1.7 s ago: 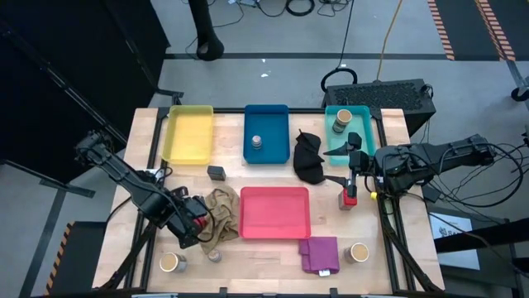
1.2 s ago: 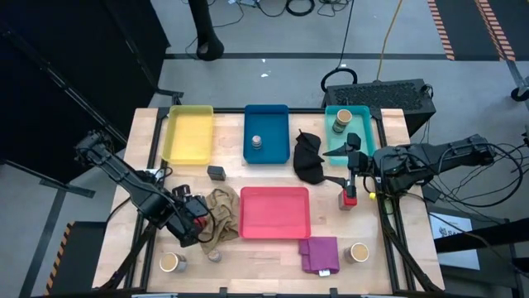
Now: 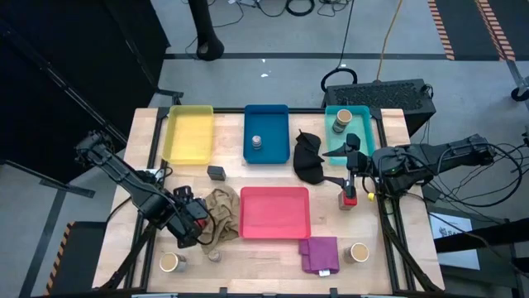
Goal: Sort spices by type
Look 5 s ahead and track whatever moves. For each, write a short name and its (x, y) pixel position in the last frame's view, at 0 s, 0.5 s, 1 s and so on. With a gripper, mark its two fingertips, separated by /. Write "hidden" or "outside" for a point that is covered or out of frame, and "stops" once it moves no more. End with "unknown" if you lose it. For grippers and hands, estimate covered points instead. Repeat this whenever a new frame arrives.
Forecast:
spice tin with red lid: (198, 223) hidden hidden hidden hidden hidden hidden hidden hidden hidden (191, 131)
robot's left gripper: (197, 209)/(199, 231) (196, 214)/(197, 236) (198, 211)/(198, 233) (194, 210)/(194, 231) (192, 210)/(193, 229) (195, 213)/(196, 230) (195, 216)/(195, 229) (192, 206)/(194, 219) (196, 168)/(204, 180) (188, 134)/(198, 142) (187, 121)/(198, 125)

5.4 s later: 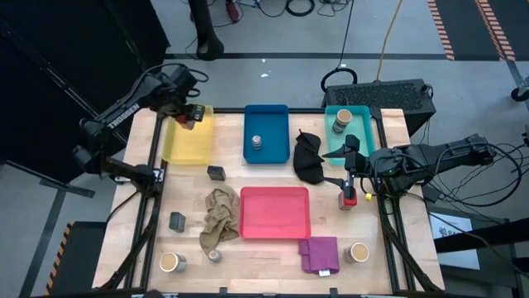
spice tin with red lid: (185, 121) (190, 120) (195, 119) stops
robot's left gripper: (180, 114)/(191, 117) (188, 117)/(199, 119) (192, 114)/(202, 116) (193, 113)/(203, 115) (192, 112)/(202, 114) (190, 115)/(200, 117) (188, 117)/(199, 118) (188, 116)/(199, 118) (188, 116)/(199, 118) (187, 115)/(199, 117) (186, 110)/(199, 113)

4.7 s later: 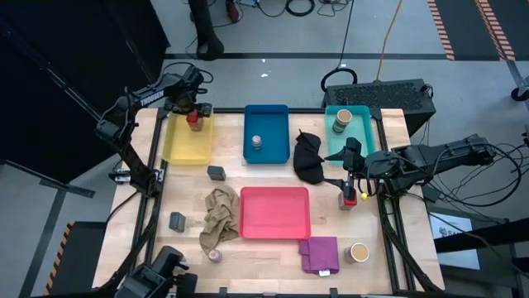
robot's left gripper: (187, 115)/(200, 117) (184, 107)/(197, 110) (201, 119)/(212, 128) (224, 155)/(230, 171) (232, 176)/(236, 194) (219, 149)/(225, 168) (219, 162)/(223, 180) (221, 199)/(221, 216) (218, 222)/(218, 238) (211, 233)/(212, 249) (206, 198)/(209, 214)
robot's right gripper: (322, 179)/(325, 160) (322, 179)/(325, 160) (322, 177)/(325, 158) (314, 173)/(318, 155) (298, 177)/(304, 159) (310, 189)/(320, 176) (322, 217)/(328, 200) (292, 217)/(291, 196) (278, 222)/(272, 202) (281, 217)/(275, 197) (286, 196)/(284, 175)

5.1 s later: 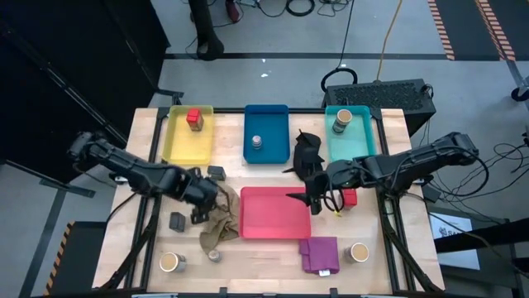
dark gray spice tin: (216, 173) hidden hidden hidden hidden (255, 183) hidden hidden hidden hidden hidden
robot's left gripper: (207, 191)/(209, 207) (213, 163)/(213, 178) (215, 163)/(215, 178) (217, 166)/(217, 177) (216, 167)/(216, 173) (248, 173)/(248, 181) (254, 195)/(254, 202) (253, 202)/(253, 209) (258, 195)/(258, 202) stops
robot's right gripper: (286, 193)/(283, 172) (285, 188)/(282, 168) (286, 188)/(283, 168) (289, 189)/(287, 170) (290, 196)/(288, 176) (314, 190)/(317, 171) (320, 197)/(323, 179) stops

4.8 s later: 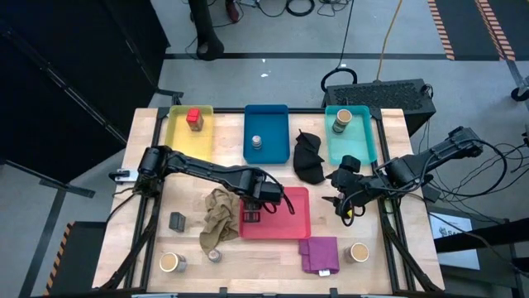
robot's left gripper: (255, 194)/(255, 201) (256, 195)/(256, 203) (255, 193)/(254, 203) (256, 179)/(255, 189) (245, 180)/(247, 192) (241, 197)/(241, 210) (245, 181)/(245, 193) stops
robot's right gripper: (323, 197)/(326, 179) (323, 197)/(326, 179) (322, 197)/(326, 179) (322, 195)/(326, 177) (321, 188)/(328, 171) (312, 184)/(320, 168) (337, 218)/(349, 205) (355, 257)/(371, 246) (360, 254)/(377, 245) (354, 257)/(370, 249) (354, 257)/(370, 249)

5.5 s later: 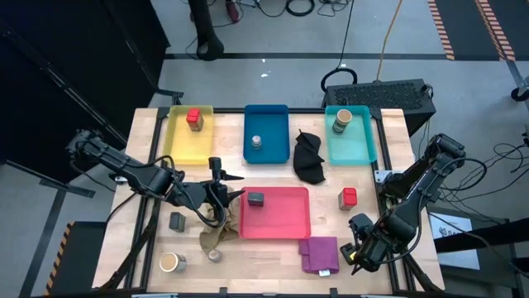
round spice canister with tan top: hidden hidden hidden hidden hidden (348, 228) (338, 182) (343, 147) (348, 131) (346, 130) (343, 132)
robot's right gripper: (352, 257)/(371, 248) (347, 255)/(367, 246) (348, 256)/(369, 247) (349, 256)/(365, 250) (349, 253)/(363, 248) (341, 229)/(354, 222) (329, 177)/(340, 170) (340, 144)/(353, 139) (346, 127)/(359, 124) (341, 129)/(353, 125) (339, 136)/(351, 132)

